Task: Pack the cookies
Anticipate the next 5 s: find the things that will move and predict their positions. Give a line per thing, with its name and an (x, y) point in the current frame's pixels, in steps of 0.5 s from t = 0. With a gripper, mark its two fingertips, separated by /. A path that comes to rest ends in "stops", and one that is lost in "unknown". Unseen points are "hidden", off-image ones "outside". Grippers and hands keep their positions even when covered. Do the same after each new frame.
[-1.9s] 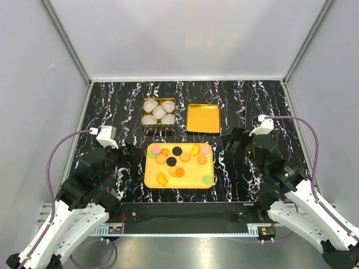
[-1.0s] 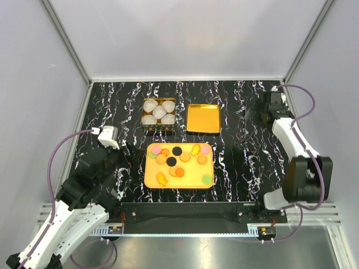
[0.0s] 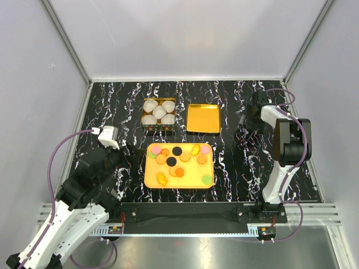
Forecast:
metal tongs: (245, 119) (247, 119) (244, 118) (240, 117) (216, 125) (198, 153) (197, 170) (196, 175) (195, 176) (193, 174) (184, 159)
orange swirl cookie: (180, 172) (180, 172) (180, 172) (180, 172) (180, 172) (180, 172) (180, 172) (180, 172) (180, 172) (179, 170) (171, 153)
robot's right gripper: (243, 126)/(257, 132) (247, 127)/(254, 130) (246, 117)/(252, 119) (237, 120)/(243, 121) (214, 131)/(220, 131) (197, 161)/(202, 159) (201, 178)/(207, 175) (199, 183)/(206, 179) (198, 184)/(206, 180) (198, 184)/(204, 180) (198, 179)/(203, 176)

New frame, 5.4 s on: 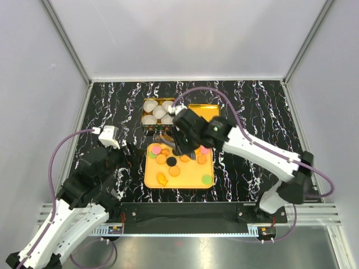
metal tongs: (177, 146) (163, 112) (160, 108) (159, 109) (159, 111) (158, 109) (167, 109) (175, 145) (175, 163) (174, 172) (174, 176)
orange swirl cookie: (165, 139) (154, 107) (151, 102) (150, 104) (149, 108) stops
robot's left gripper: (125, 147)/(144, 149) (117, 135)/(138, 135) (116, 126)/(136, 123) (120, 129)/(139, 126) stops
robot's right gripper: (178, 150)/(183, 148) (163, 111)/(168, 109) (161, 111)/(166, 109) (160, 115)/(165, 113) (159, 115)/(166, 112) (158, 112)/(165, 109) (166, 111)/(172, 108) (175, 153)/(180, 149) (177, 170)/(183, 166) (177, 178)/(184, 173) (177, 182)/(184, 176)

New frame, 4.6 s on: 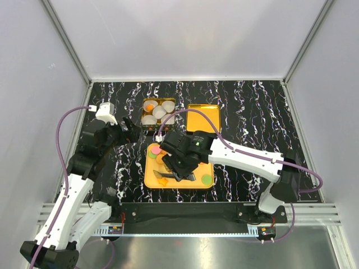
metal tongs: (174, 174) (174, 177) (175, 177) (173, 161) (178, 117) (180, 104) (178, 106) (177, 108) (177, 107) (178, 105) (175, 114)
orange fish-shaped cookie: (162, 179) (162, 179) (165, 178) (162, 161) (166, 114) (171, 101) (170, 101) (169, 107) stops
robot's right gripper: (177, 179)/(184, 173) (177, 183)/(184, 177) (179, 181)/(184, 177) (177, 164)/(182, 161) (180, 120)/(185, 118) (180, 107)/(184, 106) (179, 109)/(184, 108) (178, 113)/(182, 112) (178, 112)/(183, 110) (177, 109)/(183, 107) (178, 109)/(184, 107)

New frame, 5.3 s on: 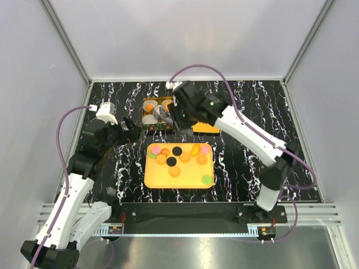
metal tongs: (173, 120) (178, 158) (183, 162) (184, 163) (183, 164) (183, 163) (182, 150) (174, 117) (170, 114) (168, 114) (176, 115)
black round cookie: (172, 161) (172, 161) (172, 161) (172, 161) (172, 161) (172, 159) (170, 146) (161, 112) stops
robot's right gripper: (175, 127)/(181, 125) (181, 164)/(187, 160) (185, 168)/(192, 163) (187, 169)/(194, 163) (185, 169)/(192, 164) (186, 169)/(191, 164) (188, 160)/(193, 156) (177, 123)/(183, 121) (171, 118)/(176, 115) stops

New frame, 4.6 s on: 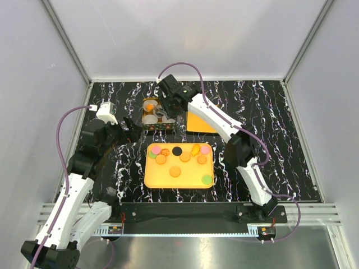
metal tongs: (168, 114) (178, 116) (186, 139) (189, 161) (187, 171) (187, 174) (187, 174) (187, 175) (187, 172) (183, 149) (172, 119)
round tan biscuit: (175, 171) (175, 171) (175, 171) (175, 171) (175, 171) (175, 171) (175, 171) (174, 171) (175, 168) (170, 145) (160, 112)
robot's right gripper: (169, 117)/(176, 114) (175, 119)/(182, 116) (190, 148)/(197, 144) (192, 168)/(199, 164) (189, 175)/(196, 170) (189, 178)/(196, 172) (189, 179)/(197, 173) (190, 179)/(196, 174) (190, 176)/(196, 172) (185, 156)/(191, 152) (173, 121)/(178, 119)

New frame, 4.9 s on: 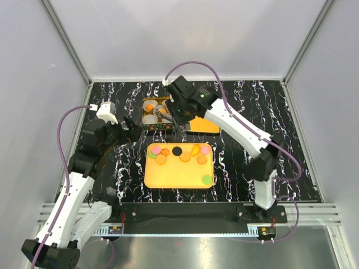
metal tongs: (173, 119) (164, 119) (160, 119) (159, 121) (159, 122) (159, 122) (160, 120) (172, 116) (194, 141) (199, 153) (197, 155)
round tan biscuit: (161, 112) (155, 113) (151, 114) (151, 116) (150, 117) (150, 118) stops
robot's right gripper: (176, 124)/(181, 121) (165, 124)/(170, 121) (163, 124)/(168, 121) (162, 125)/(168, 123) (161, 126)/(167, 123) (161, 127)/(168, 124) (162, 127)/(169, 124) (169, 117)/(176, 113) (201, 148)/(209, 144) (200, 158)/(208, 154) (199, 161)/(207, 157)

